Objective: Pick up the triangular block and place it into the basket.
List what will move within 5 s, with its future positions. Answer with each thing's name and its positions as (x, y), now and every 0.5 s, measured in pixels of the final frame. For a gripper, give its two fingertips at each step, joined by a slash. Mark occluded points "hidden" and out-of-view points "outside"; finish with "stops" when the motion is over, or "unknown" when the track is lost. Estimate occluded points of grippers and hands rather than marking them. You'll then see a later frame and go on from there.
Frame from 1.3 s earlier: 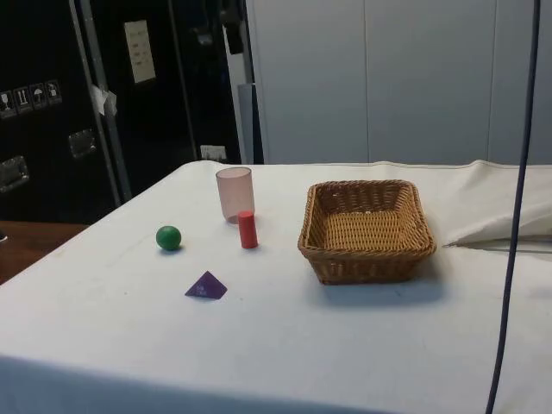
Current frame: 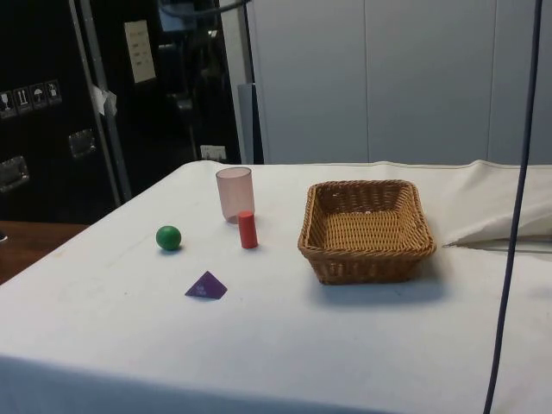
purple triangular block: (206, 287) (206, 287) (206, 287) (206, 287) (206, 287) (206, 287) (206, 287) (206, 287) (203, 283) (202, 251) (215, 227)
robot gripper: (187, 124)/(212, 105) (193, 159)/(219, 138) (193, 191)/(218, 168) (190, 218)/(216, 193) (185, 245)/(213, 218) (182, 270)/(210, 242) (186, 290)/(212, 262) (191, 299)/(210, 279) (191, 291)/(204, 279) (191, 260)/(203, 247) (204, 237)/(215, 223)

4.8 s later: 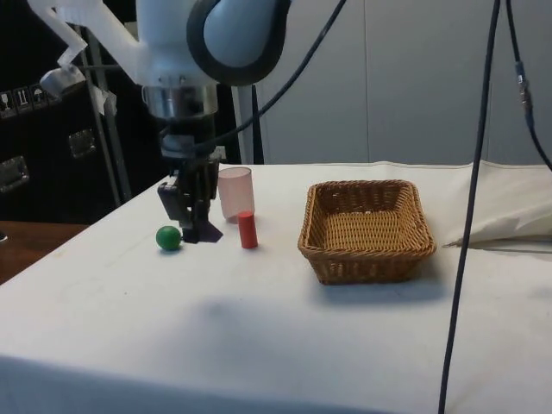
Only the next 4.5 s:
purple triangular block: (202, 231) (235, 220) (273, 209) (304, 208) (336, 206) (362, 218) (372, 232) stops
robot gripper: (191, 241)/(203, 228) (225, 230)/(234, 216) (263, 220)/(270, 206) (295, 219)/(300, 205) (329, 217)/(332, 204) (356, 229)/(356, 215) (366, 243)/(367, 228) (361, 227)/(363, 210) (356, 211)/(360, 193) (352, 195)/(357, 175)

